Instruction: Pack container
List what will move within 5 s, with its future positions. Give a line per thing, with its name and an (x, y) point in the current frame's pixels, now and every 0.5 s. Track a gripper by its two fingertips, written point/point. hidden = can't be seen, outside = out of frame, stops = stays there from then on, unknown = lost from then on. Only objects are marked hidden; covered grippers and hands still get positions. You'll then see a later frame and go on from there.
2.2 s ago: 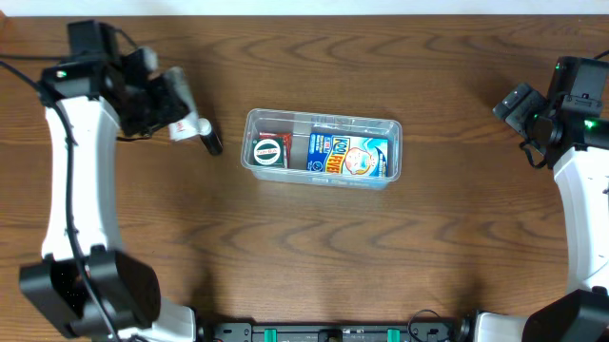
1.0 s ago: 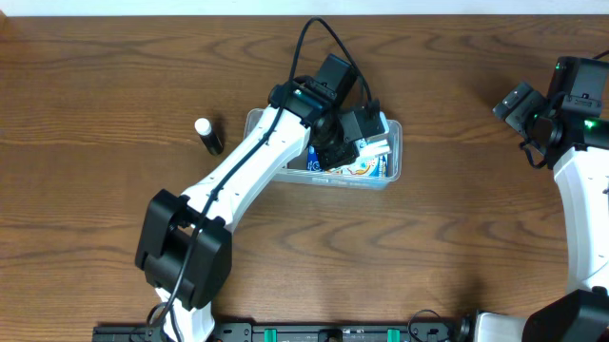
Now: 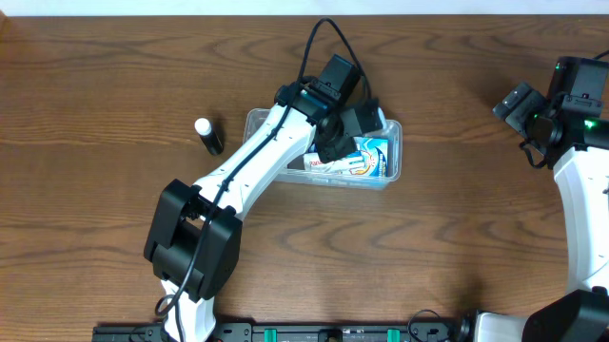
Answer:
robot's left gripper: (342, 133)/(347, 151) (325, 142)/(330, 144) (303, 156)/(304, 156) (298, 161)/(299, 161) (299, 160)/(300, 160) (294, 161)/(307, 159) (286, 159)/(318, 155) (303, 138)/(336, 134) (260, 99)/(310, 94) (186, 115)/(231, 101) (193, 127)/(232, 114)

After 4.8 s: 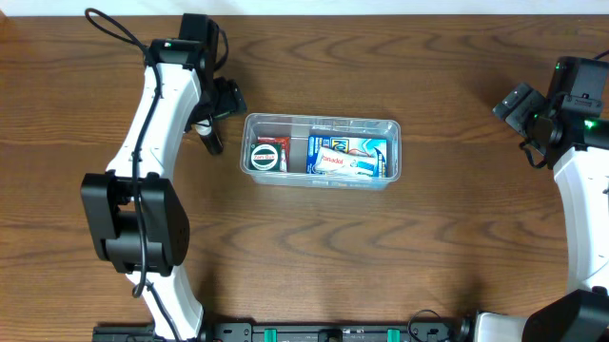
dark bottle with white cap: (209, 137) (209, 137) (210, 137) (217, 134) (252, 132) (292, 140) (298, 151) (297, 149) (296, 147) stops
robot's left gripper: (191, 124)/(233, 111) (191, 133)/(219, 123) (199, 128)/(210, 125) (198, 137)/(209, 134) (232, 111)/(244, 109) (278, 128)/(290, 130) (290, 136)/(301, 137) (288, 129)/(298, 131) (284, 133)/(300, 134) (284, 135)/(308, 137) (257, 126)/(308, 130)

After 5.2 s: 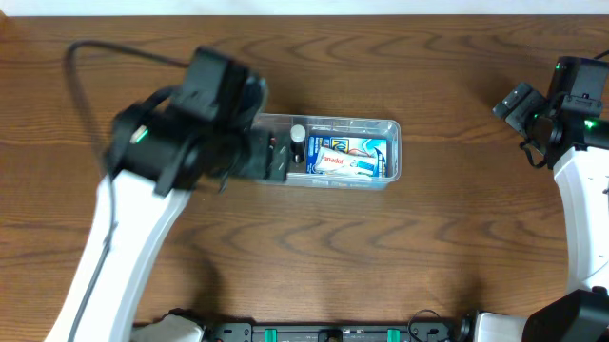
robot's left gripper: (234, 151)/(289, 159) (182, 210)/(243, 225) (160, 197)/(218, 198) (137, 205)/(191, 195) (145, 199)/(194, 189) stops
robot's right gripper: (510, 103)/(549, 137) (510, 103)/(549, 137) (510, 103)/(549, 137) (510, 103)/(549, 137) (510, 103)/(549, 137) (510, 103)/(548, 137) (510, 103)/(549, 137) (509, 106)/(548, 140) (490, 145)/(538, 164) (454, 184)/(508, 180) (449, 191)/(501, 189)

